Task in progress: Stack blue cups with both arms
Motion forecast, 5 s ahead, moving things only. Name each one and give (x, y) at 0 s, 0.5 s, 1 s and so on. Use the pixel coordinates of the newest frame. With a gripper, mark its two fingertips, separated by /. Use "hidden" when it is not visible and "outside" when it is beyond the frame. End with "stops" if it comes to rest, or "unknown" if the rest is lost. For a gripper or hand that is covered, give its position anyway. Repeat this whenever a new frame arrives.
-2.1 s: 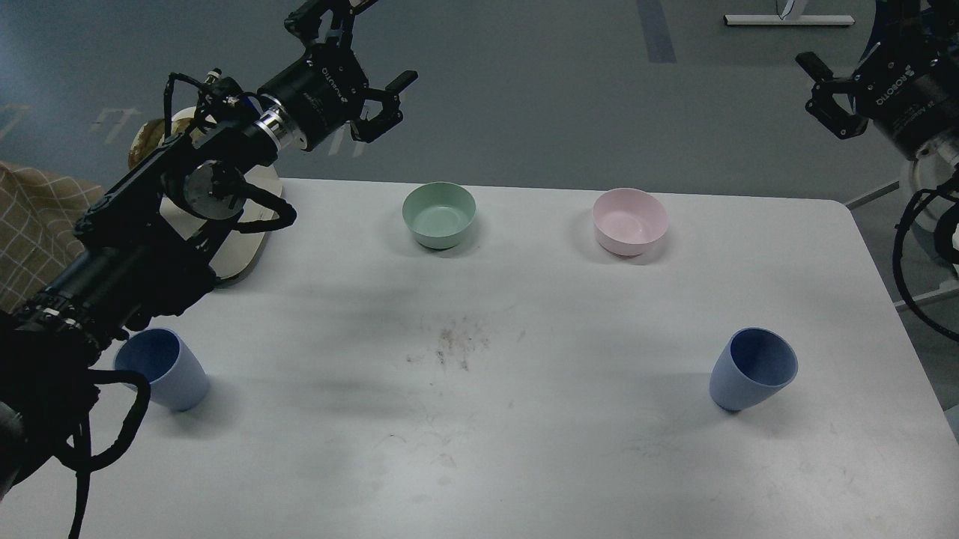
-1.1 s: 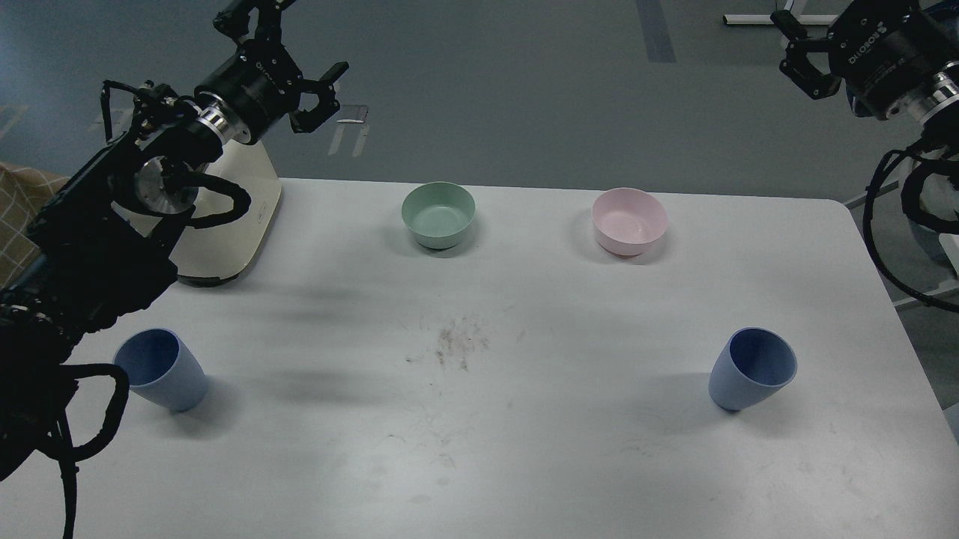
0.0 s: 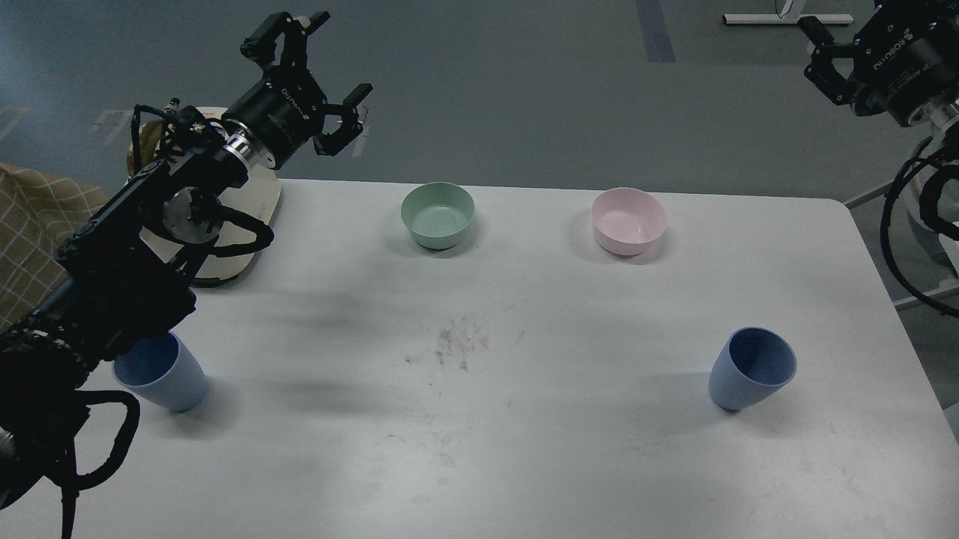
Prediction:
blue cup: (162, 370) (162, 370) (162, 370) (162, 370) (162, 370) (162, 370) (162, 370) (162, 365) (176, 339) (322, 323) (475, 310)
left gripper: (328, 15)/(370, 87) (349, 17)/(382, 90) (327, 53)/(325, 110) (250, 159)/(257, 168) (162, 269)/(204, 290) (123, 303)/(173, 325) (110, 324)/(157, 345) (113, 336)/(148, 350) (138, 320)/(155, 323) (288, 300)/(304, 298) (445, 283)/(461, 277)
right gripper: (802, 19)/(878, 0) (810, 24)/(887, 0) (823, 45)/(909, 0) (827, 56)/(917, 0) (837, 48)/(927, 0) (842, 49)/(932, 0) (847, 54)/(937, 0) (849, 53)/(939, 0) (854, 49)/(946, 0) outside outside

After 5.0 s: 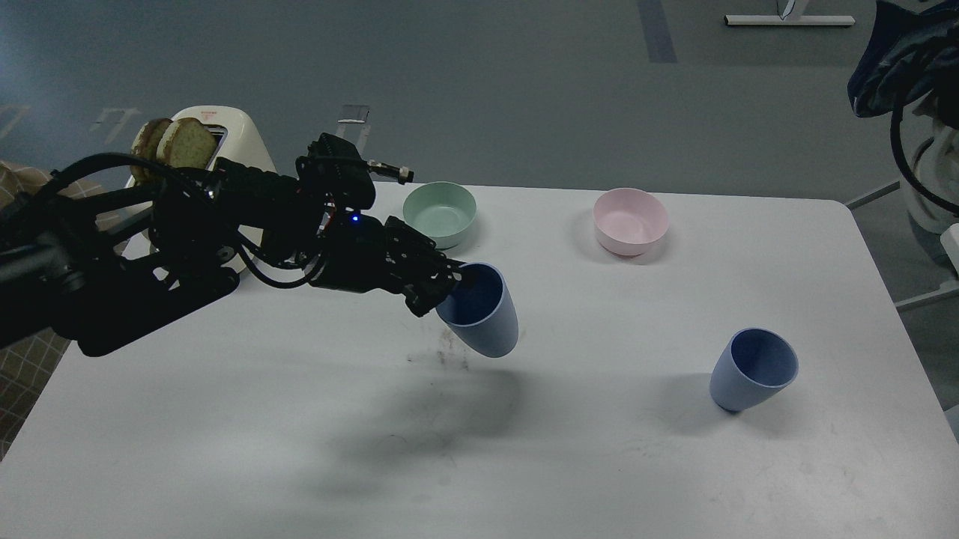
blue cup: (478, 310) (508, 320) (509, 334) (516, 343) stops
blue cup: (752, 370) (752, 370) (752, 370) (752, 370) (752, 370) (752, 370) (752, 370) (752, 370) (752, 370) (751, 334) (748, 264)
left gripper: (448, 283)/(465, 277) (482, 301)/(499, 293) (485, 317)/(503, 307) (499, 317)/(522, 307) (515, 230)/(539, 224) (515, 59)/(517, 67) (501, 66)/(504, 75) (505, 79)/(508, 88) (506, 87)/(509, 96) (504, 93)/(507, 102) (503, 95)/(506, 104)
right gripper: outside outside outside outside outside (857, 79)/(877, 105) (825, 237)/(829, 231) (801, 340)/(807, 337) (772, 361)/(786, 367) (767, 332)/(782, 341) (777, 261)/(791, 272)

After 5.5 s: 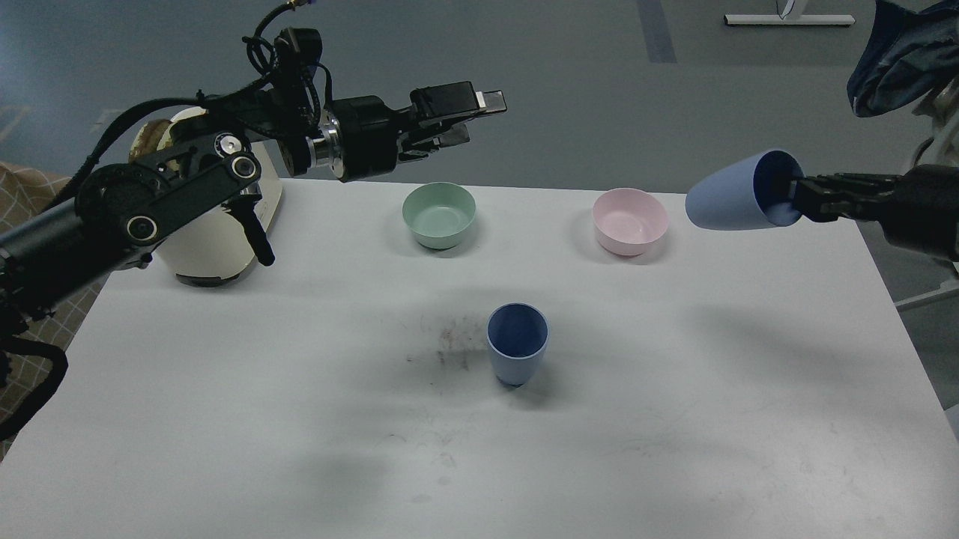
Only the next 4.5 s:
blue cup: (745, 192) (660, 214) (566, 263) (553, 296) (542, 296) (541, 299) (526, 320) (531, 316) (521, 315) (520, 319)
left gripper: (502, 97)/(505, 106) (499, 101)/(502, 110) (495, 104)/(498, 113) (493, 105)/(496, 114) (487, 102)/(490, 111) (484, 105)/(487, 114) (484, 105)/(487, 114) (477, 96)/(478, 111) (413, 25)/(407, 85) (310, 0)/(357, 46)
right gripper: (788, 189)/(800, 202) (694, 201)/(710, 215) (591, 237)/(609, 250) (569, 269)/(592, 283) (558, 268)/(580, 283) (554, 272)/(578, 287) (540, 280)/(564, 289) (555, 217)/(580, 186) (665, 38)/(683, 44) (745, 0)/(757, 4)

